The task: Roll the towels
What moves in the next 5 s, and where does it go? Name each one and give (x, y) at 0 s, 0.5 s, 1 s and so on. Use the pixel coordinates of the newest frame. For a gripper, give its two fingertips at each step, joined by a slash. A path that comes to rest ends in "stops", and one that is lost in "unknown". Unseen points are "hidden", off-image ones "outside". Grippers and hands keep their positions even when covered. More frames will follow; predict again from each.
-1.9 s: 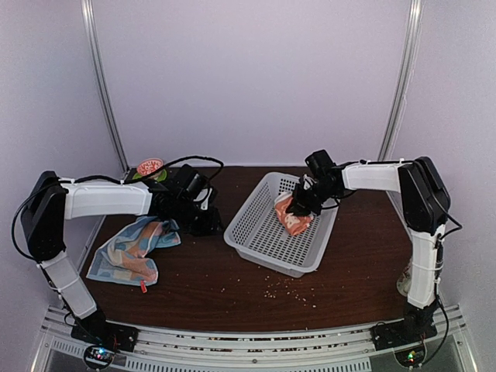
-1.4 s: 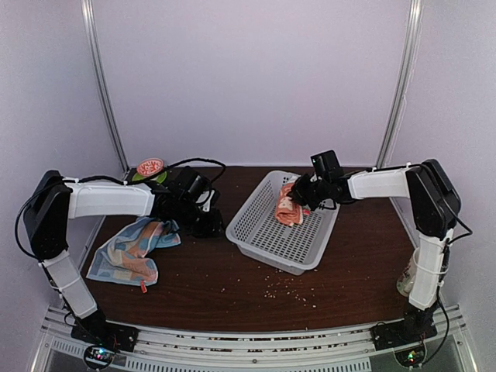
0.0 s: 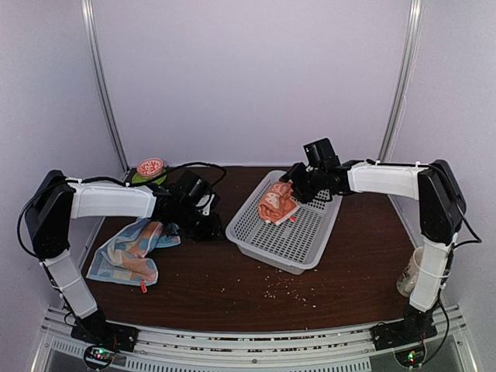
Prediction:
orange patterned towel: (277, 204) (277, 204) (280, 208) (282, 213) (291, 213) (328, 190) (365, 166) (387, 156) (339, 175) (292, 222) (254, 255)
white plastic basket: (284, 222) (284, 222) (284, 222) (284, 222) (286, 220) (300, 212) (313, 204) (330, 198) (338, 196) stops
robot's left gripper: (218, 239)/(226, 238) (217, 238)/(224, 237) (217, 238)/(224, 237) (216, 238)/(224, 237) (204, 224)/(225, 223) (227, 215)/(243, 216) (255, 208)/(257, 208) (299, 194)/(302, 192) (247, 185)/(271, 175) (159, 205)/(188, 201) (140, 218)/(170, 214)
robot's right gripper: (282, 179)/(292, 193) (268, 176)/(272, 181) (273, 209)/(277, 213) (275, 181)/(285, 189) (282, 211)/(296, 219) (295, 178)/(296, 179) (380, 127)/(381, 128) (392, 149)/(393, 150) (354, 150)/(356, 151) (286, 222)/(287, 221) (250, 245)/(251, 244)

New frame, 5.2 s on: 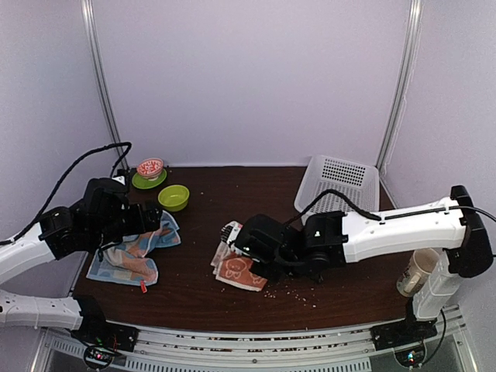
orange patterned towel: (240, 262) (252, 262) (265, 233) (260, 232) (259, 230) (251, 215) (252, 229) (248, 267) (241, 278) (234, 286) (243, 284)
robot's left gripper: (131, 215)/(161, 209) (144, 229)/(175, 226) (198, 215)/(216, 225) (238, 210)/(249, 233) (251, 223)/(263, 245) (242, 209)/(243, 209) (237, 205)/(238, 206) (232, 267)/(232, 268) (218, 286)/(218, 287) (218, 292)/(219, 292) (220, 294)/(221, 296)
robot's right gripper: (258, 250)/(258, 249) (274, 259)/(275, 257) (287, 222)/(288, 221) (281, 222)/(282, 221) (278, 218)/(280, 216) (279, 217)/(302, 195) (332, 183)/(358, 177) (307, 218)/(330, 212) (279, 257)/(299, 257) (264, 279)/(281, 284) (273, 287)/(273, 287)

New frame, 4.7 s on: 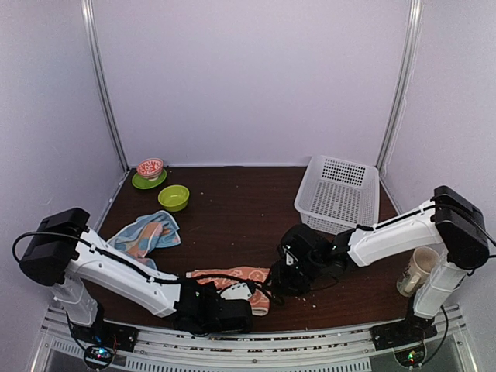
orange patterned towel: (233, 287) (252, 281) (262, 280) (262, 281) (262, 279) (262, 277) (262, 277) (262, 277) (260, 277) (263, 278) (275, 276)
robot's left gripper: (219, 294)/(219, 295) (235, 286)/(242, 302) (237, 280)/(251, 309) (237, 260)/(238, 260) (241, 269)/(241, 269) (237, 249)/(248, 253) (228, 279)/(233, 281) (223, 272)/(235, 276) (238, 254)/(246, 257) (238, 260)/(242, 262) (251, 276)/(251, 276)
robot's right gripper: (263, 287)/(275, 291) (286, 276)/(286, 276) (299, 271)/(314, 270) (286, 270)/(291, 269) (295, 293)/(299, 293) (294, 252)/(304, 252) (300, 258)/(305, 258) (301, 241)/(313, 243) (302, 274)/(312, 278) (301, 284)/(304, 285) (320, 263)/(320, 262)

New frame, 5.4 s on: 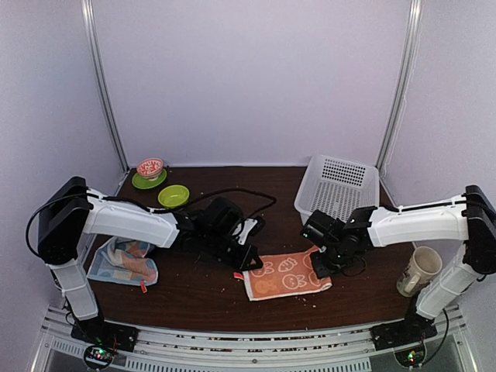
orange patterned towel: (287, 274) (280, 275) (279, 276) (277, 276) (275, 276) (275, 276) (275, 276) (275, 276) (273, 277) (282, 275) (286, 273)
robot's left gripper: (261, 266)/(261, 266) (265, 275)/(265, 275) (264, 275)/(265, 275) (266, 266)/(266, 266) (293, 249)/(293, 249) (303, 256)/(303, 256) (298, 258)/(298, 258) (296, 258)/(296, 258) (292, 259)/(292, 259) (283, 257)/(285, 257) (272, 267)/(273, 266)
robot's right gripper: (323, 269)/(323, 269) (306, 269)/(307, 269) (292, 276)/(299, 275) (283, 280)/(297, 278) (284, 281)/(297, 279) (283, 281)/(296, 279) (295, 274)/(310, 271) (303, 269)/(315, 271) (299, 276)/(302, 277) (315, 262)/(316, 262) (311, 263)/(312, 263)

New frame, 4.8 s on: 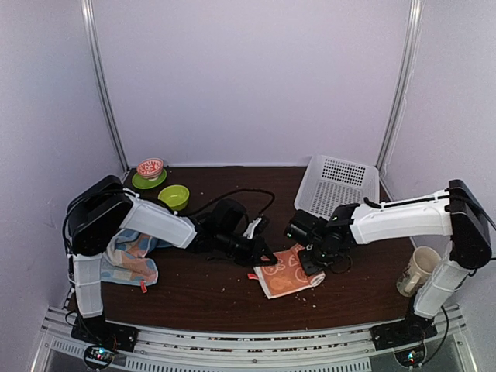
orange patterned towel: (288, 272) (284, 274) (280, 274) (278, 275) stops
robot's left gripper: (275, 262)/(277, 262) (274, 265)/(275, 264) (281, 258)/(282, 258) (280, 261)/(281, 261) (278, 258)/(278, 258) (275, 250)/(275, 250) (287, 248)/(288, 248) (289, 258)/(289, 258) (289, 259)/(289, 259) (287, 260)/(288, 260) (280, 263)/(281, 263)
robot's right gripper: (313, 264)/(314, 264) (309, 264)/(310, 263) (299, 269)/(302, 267) (286, 276)/(299, 270) (276, 278)/(292, 271) (272, 282)/(287, 276) (269, 283)/(284, 277) (272, 282)/(288, 276) (291, 263)/(306, 261) (294, 275)/(305, 275) (289, 273)/(291, 273)

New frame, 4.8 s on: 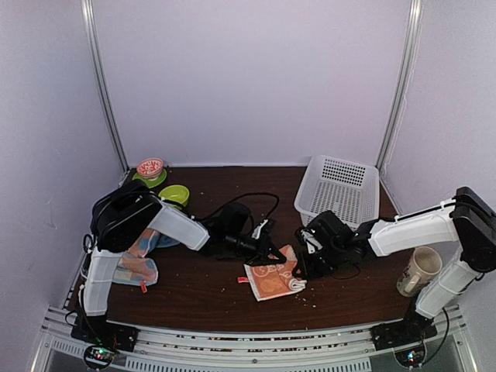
orange patterned towel: (276, 274) (276, 272) (277, 271) (275, 270) (273, 270) (273, 270) (274, 270) (269, 269) (268, 268) (279, 268) (280, 268)
robot's left gripper: (284, 262)/(285, 262) (270, 261)/(270, 261) (272, 264)/(272, 264) (280, 254)/(280, 254) (279, 262)/(279, 261) (277, 263)/(277, 263) (277, 263)/(277, 263) (277, 263)/(277, 263) (266, 265)/(267, 264) (259, 265)/(260, 265) (279, 244)/(279, 243)
robot's right gripper: (293, 274)/(294, 274) (288, 273)/(289, 272) (294, 270)/(295, 269) (294, 269)/(296, 268) (283, 275)/(288, 271) (278, 270)/(292, 263) (300, 270)/(313, 272) (279, 270)/(291, 273) (276, 269)/(277, 269) (291, 269)/(292, 268) (292, 268)/(293, 268)

